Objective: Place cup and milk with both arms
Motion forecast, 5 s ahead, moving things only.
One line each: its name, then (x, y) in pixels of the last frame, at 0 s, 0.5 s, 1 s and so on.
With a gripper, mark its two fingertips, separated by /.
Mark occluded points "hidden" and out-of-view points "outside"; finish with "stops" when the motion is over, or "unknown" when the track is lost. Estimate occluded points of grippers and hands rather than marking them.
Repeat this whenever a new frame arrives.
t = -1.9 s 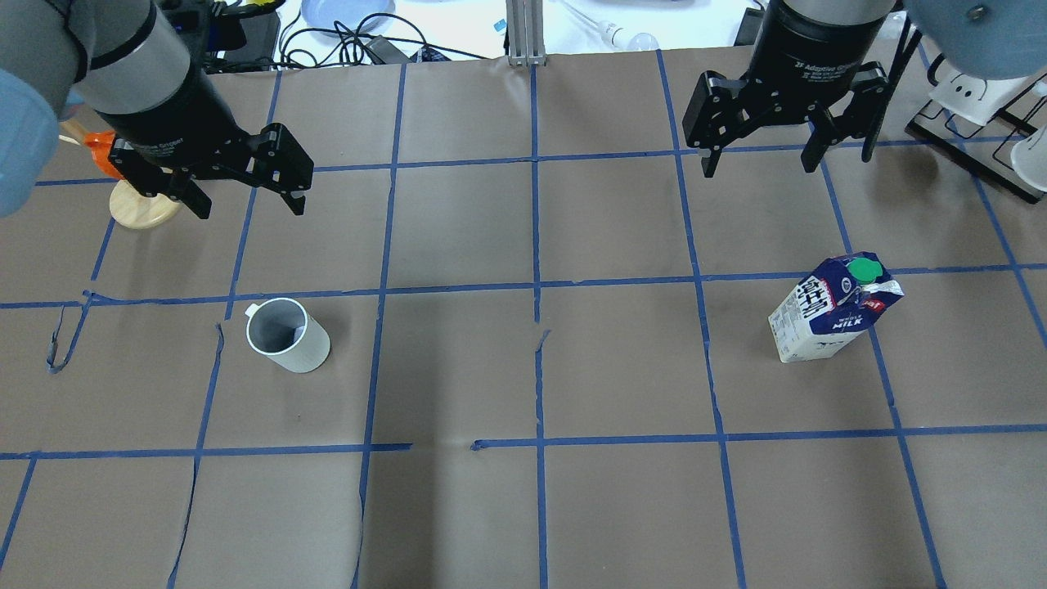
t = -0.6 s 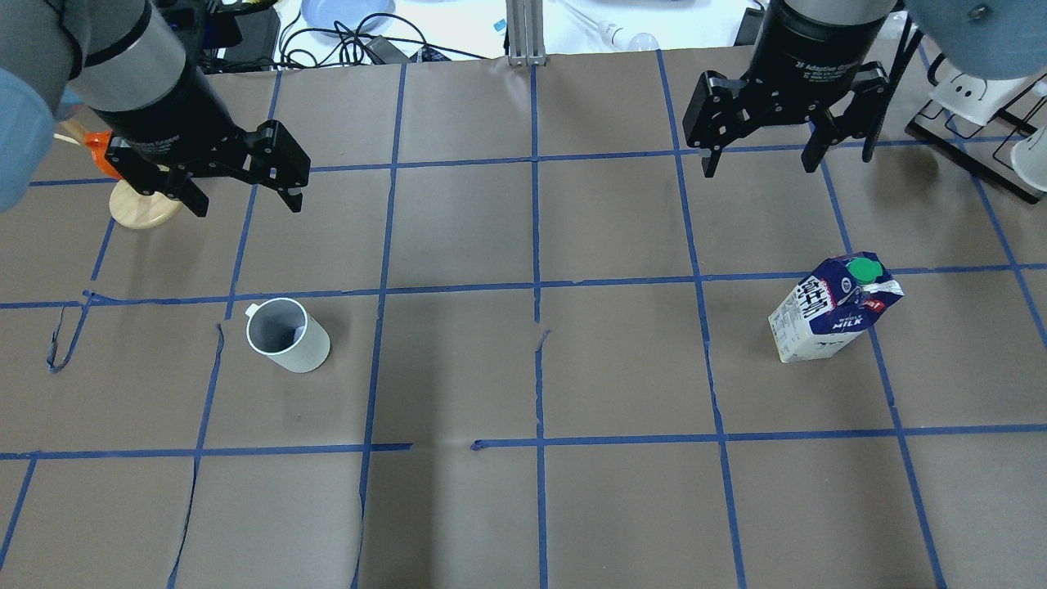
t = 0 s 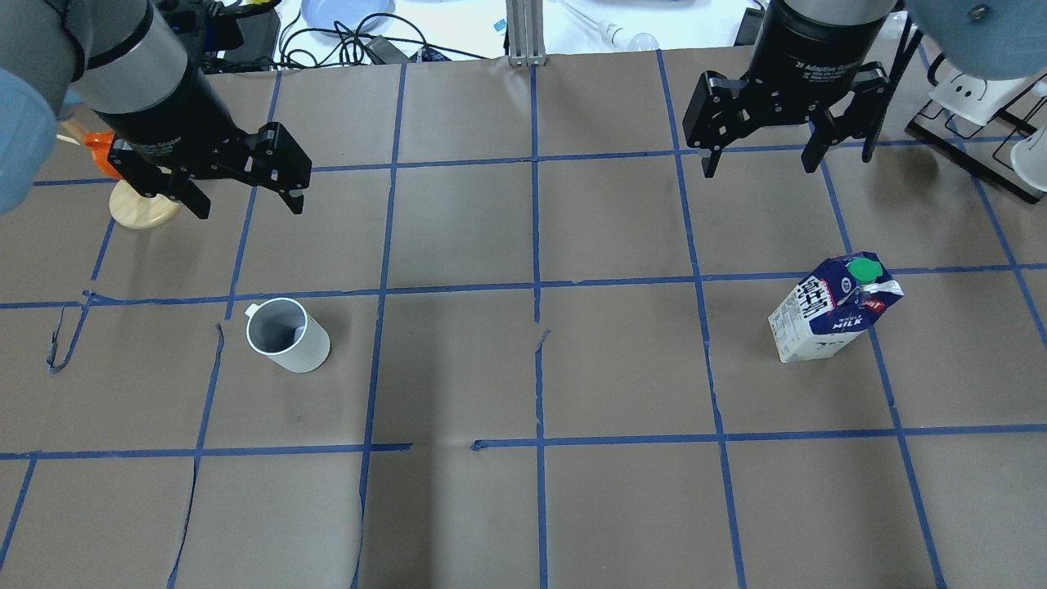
white mug: (288, 335) (288, 335) (288, 335) (288, 335) (288, 335) (288, 335) (288, 335) (288, 328) (303, 296) (368, 235) (428, 219)
robot's left gripper: (211, 212)/(297, 206) (210, 213)/(296, 207) (171, 215)/(255, 202) (155, 279)/(231, 257) (180, 328)/(248, 304) (201, 347)/(264, 324) (218, 347)/(278, 324) (250, 343)/(271, 335) (258, 303)/(261, 302) (325, 229)/(328, 227) (426, 235)/(429, 233)
robot's right gripper: (711, 173)/(802, 170) (708, 166)/(798, 164) (707, 162)/(797, 160) (705, 163)/(795, 161) (698, 149)/(787, 148) stops

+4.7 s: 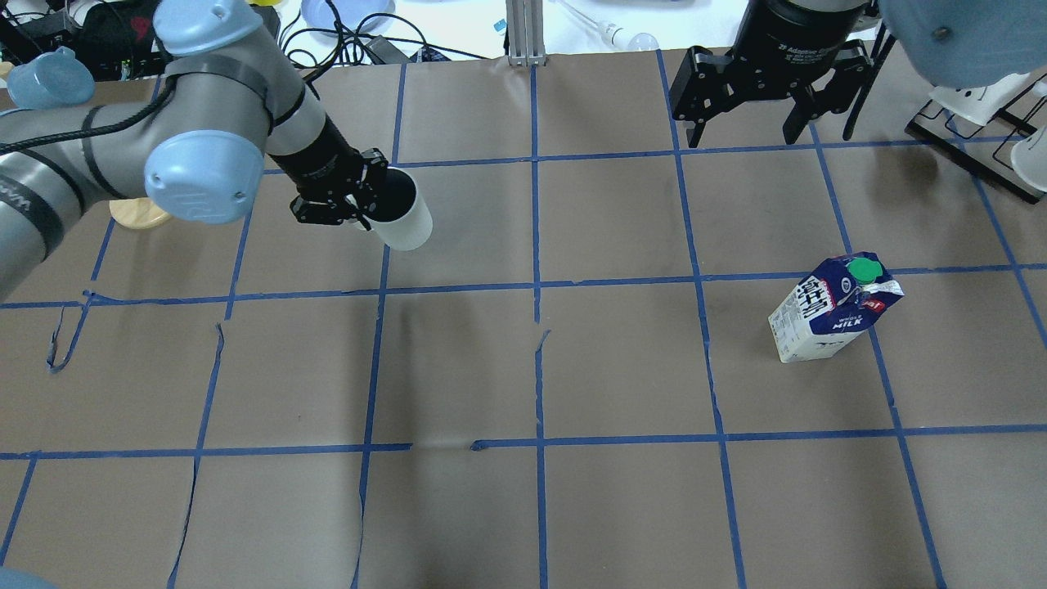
white mug: (396, 209) (451, 226) (506, 244) (533, 252) stops
blue and white milk carton: (833, 309) (833, 309) (833, 309) (833, 309) (833, 309) (833, 309) (833, 309) (833, 309) (817, 295) (725, 245) (628, 208)
robot's left gripper: (367, 225)/(370, 223) (464, 247)/(466, 245) (513, 265)/(516, 262) (505, 265)/(533, 242) (435, 216)/(493, 183) (358, 173)/(427, 153) (275, 178)/(348, 161) (248, 218)/(325, 203) (245, 234)/(322, 218) stops
robot's right gripper: (695, 142)/(783, 141) (695, 142)/(783, 140) (695, 142)/(783, 141) (695, 144)/(782, 142) (738, 180)/(822, 174) (810, 235)/(886, 227) (823, 294)/(892, 285) (829, 297)/(874, 293) (834, 279)/(861, 278) (721, 227)/(748, 227) (612, 184)/(637, 185)

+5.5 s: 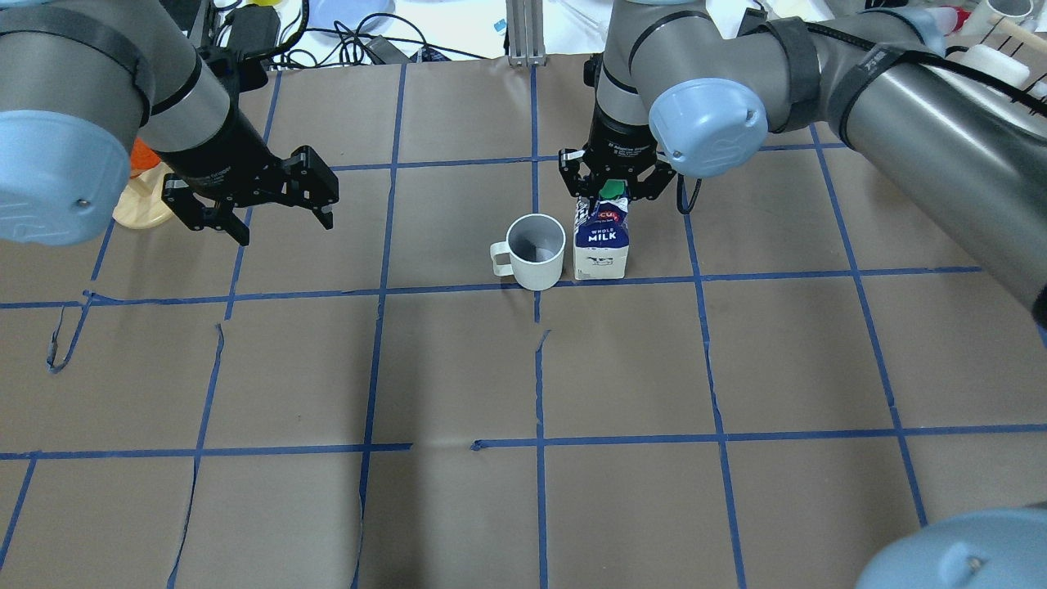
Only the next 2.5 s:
robot's left gripper: (250, 239)/(326, 223) (250, 239)/(327, 223) (249, 239)/(325, 223) (242, 227)/(319, 215) (216, 217)/(298, 207) (208, 211)/(292, 202)
robot's right gripper: (594, 210)/(619, 211) (588, 208)/(626, 210) (593, 160)/(667, 164) (630, 155)/(714, 158) (711, 149)/(800, 147) (729, 151)/(819, 146)

